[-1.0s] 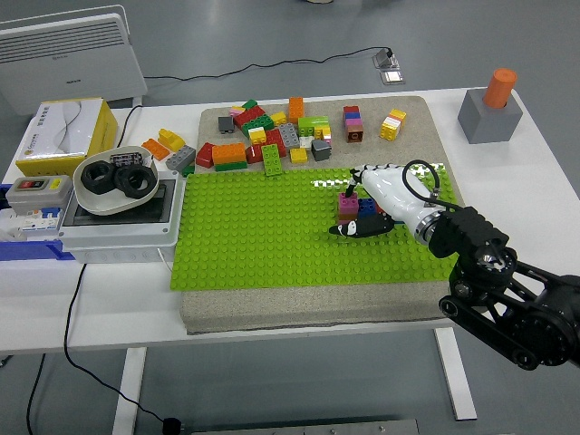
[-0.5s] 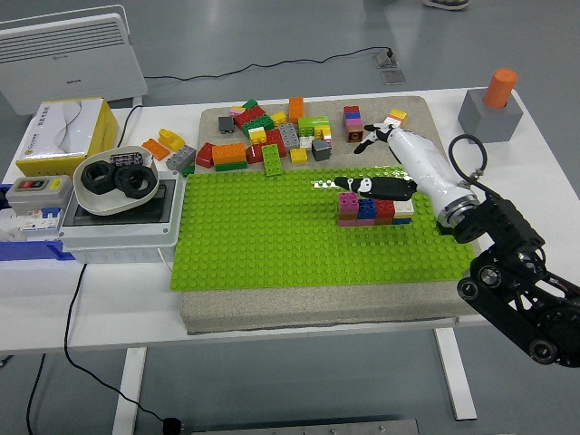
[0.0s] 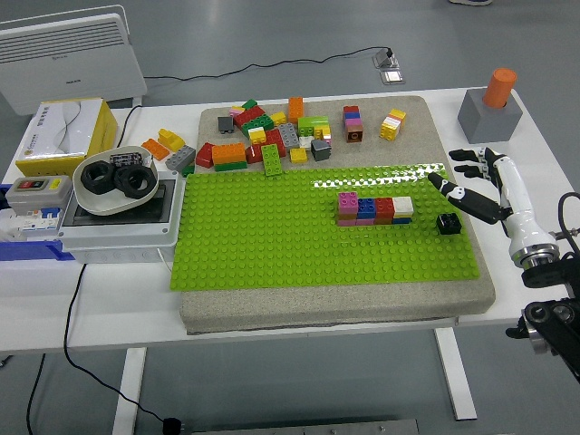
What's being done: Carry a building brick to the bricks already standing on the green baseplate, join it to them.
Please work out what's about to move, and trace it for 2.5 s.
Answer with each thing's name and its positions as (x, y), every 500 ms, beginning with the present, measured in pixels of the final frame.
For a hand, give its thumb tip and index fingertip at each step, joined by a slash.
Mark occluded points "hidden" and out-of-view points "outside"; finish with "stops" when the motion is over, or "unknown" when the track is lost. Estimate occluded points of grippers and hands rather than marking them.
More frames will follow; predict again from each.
white and black five-fingered robot hand: (430, 176)/(450, 154) (447, 172)/(469, 151) (447, 179)/(469, 155) (450, 203)/(457, 176) (454, 213)/(448, 188) (456, 216)/(449, 192)

